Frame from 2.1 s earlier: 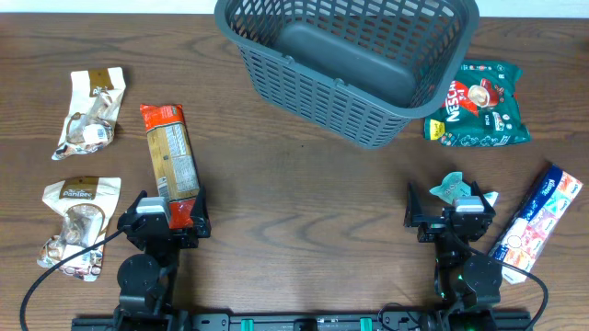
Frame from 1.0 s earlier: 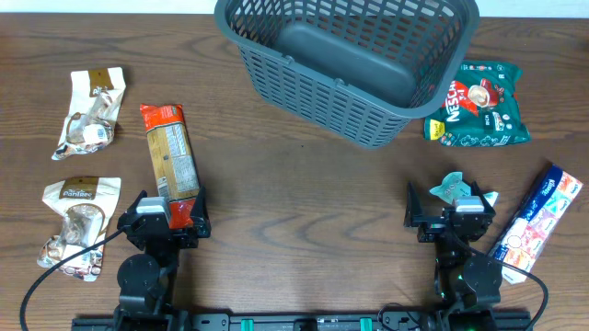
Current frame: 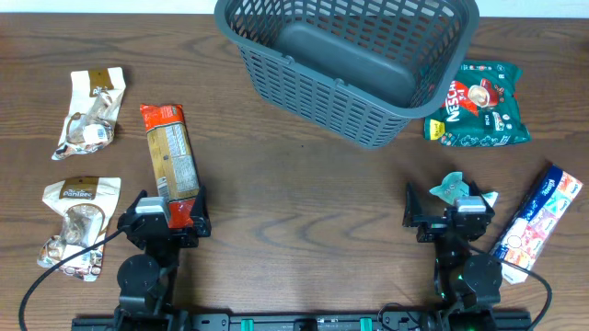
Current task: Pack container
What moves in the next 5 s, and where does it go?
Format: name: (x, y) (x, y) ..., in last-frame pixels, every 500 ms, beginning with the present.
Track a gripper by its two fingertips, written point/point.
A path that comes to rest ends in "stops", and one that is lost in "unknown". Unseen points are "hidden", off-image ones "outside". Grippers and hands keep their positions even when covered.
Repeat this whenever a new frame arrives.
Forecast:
grey plastic basket: (348, 63) (348, 63) (348, 63) (348, 63) (348, 63) (349, 59) (349, 58) (350, 58) (350, 58) (341, 58) (324, 59)
robot's left gripper: (148, 192)/(197, 189) (126, 157)/(182, 151) (132, 84)/(194, 84) (177, 49)/(235, 65) (204, 36)/(218, 41) (235, 39)/(235, 39) (246, 31)/(246, 31) (250, 34)/(250, 34) (254, 33)/(255, 34) (254, 51)/(254, 51) (261, 68)/(262, 68)
robot's right gripper: (414, 185)/(465, 184) (417, 170)/(468, 169) (417, 139)/(471, 140) (411, 132)/(450, 131) (425, 136)/(425, 136) (400, 137)/(400, 137) (397, 137)/(397, 137) (397, 137)/(397, 137) (397, 137)/(397, 137) (401, 132)/(401, 132) (405, 119)/(405, 119)

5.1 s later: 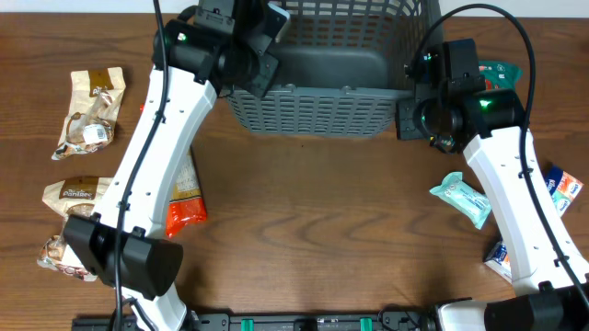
green Nescafe bag: (476, 103) (476, 103) (476, 103) (476, 103) (476, 103) (476, 103) (476, 103) (475, 102) (473, 101) (470, 98) (467, 91)
robot's left gripper: (265, 69)/(265, 70) (266, 80)/(266, 80) (258, 69)/(264, 73) (234, 47)/(274, 71) (172, 55)/(235, 78) (129, 112)/(192, 114) (141, 142)/(198, 144) (92, 149)/(151, 138) (90, 139)/(149, 127) stops
robot's right gripper: (406, 118)/(406, 118) (409, 114)/(409, 114) (409, 120)/(410, 120) (397, 143)/(428, 140) (399, 144)/(450, 141) (533, 107)/outside (564, 93)/outside (535, 94)/(582, 109) (496, 98)/(535, 107) (472, 98)/(503, 104) (482, 96)/(483, 97)

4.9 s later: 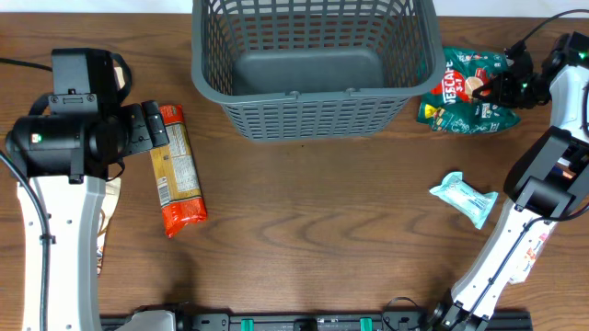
green Nescafe bag: (467, 91) (478, 92) (513, 69) (511, 38) (436, 51) (361, 64) (316, 72) stops
robot's right gripper: (482, 96)/(483, 97) (484, 100)/(485, 101) (553, 62)/(555, 62) outside (343, 0)/outside (326, 62)/(326, 61) (325, 48)/(344, 20) (500, 62)/(561, 58) (482, 155)/(536, 160) (448, 215)/(502, 208) (441, 194)/(474, 166)

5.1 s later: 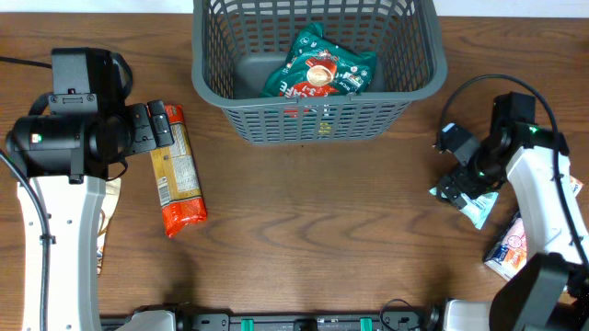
small mint-green packet: (464, 199) (464, 199) (464, 199) (464, 199) (465, 199) (470, 191) (483, 148) (440, 96) (355, 52) (298, 44) (284, 89)
robot's right gripper: (444, 194)/(477, 166) (463, 193)/(496, 168) (457, 198)/(486, 176) (466, 202)/(494, 180) (459, 208)/(486, 187) (468, 199)/(469, 198) (474, 167)/(474, 167) (520, 25)/(521, 24) (358, 3)/(358, 2) (315, 70)/(315, 69) (316, 64)/(341, 19)

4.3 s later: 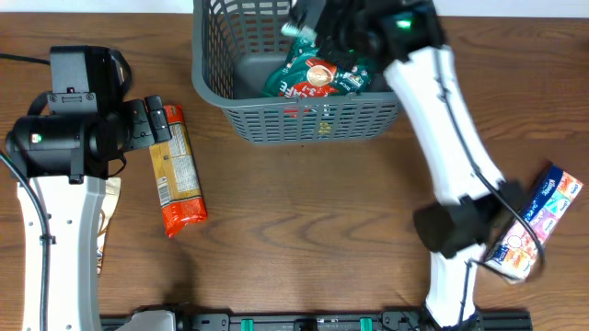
small mint-green packet: (304, 26) (289, 71) (275, 117) stops
multicoloured Kleenex tissue pack: (534, 222) (534, 222) (534, 222) (534, 222) (534, 222) (534, 223) (532, 221) (524, 207) (496, 149) (440, 41) (342, 22)
robot's right gripper: (320, 43)/(320, 43) (308, 90)/(323, 50) (469, 5)/outside outside (518, 180)/(556, 219) (518, 205)/(548, 245) (517, 204)/(546, 240) (526, 216)/(528, 219) (511, 124)/(517, 127) (415, 24)/(422, 19) (346, 28)/(350, 21)

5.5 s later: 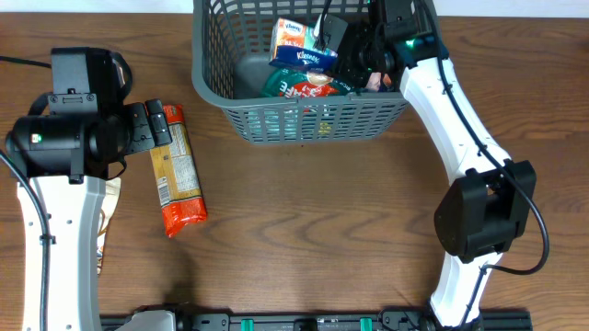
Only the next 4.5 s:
multicoloured Kleenex tissue pack: (333, 57) (319, 88) (313, 103) stops
orange-ended spaghetti pack: (173, 169) (173, 169) (173, 169) (173, 169) (173, 169) (174, 169) (177, 166) (175, 171) (135, 78) (191, 14)
robot's left gripper: (97, 136)/(155, 124) (97, 136)/(155, 124) (97, 139)/(155, 125) (115, 151)/(168, 139) (146, 150)/(190, 141) (160, 161)/(200, 153) (177, 155)/(180, 154) (171, 157)/(173, 156) (131, 67)/(134, 66) outside
robot's right gripper: (327, 68)/(341, 40) outside (504, 72)/(562, 92) (459, 128)/(502, 148) (444, 154)/(484, 172) stops

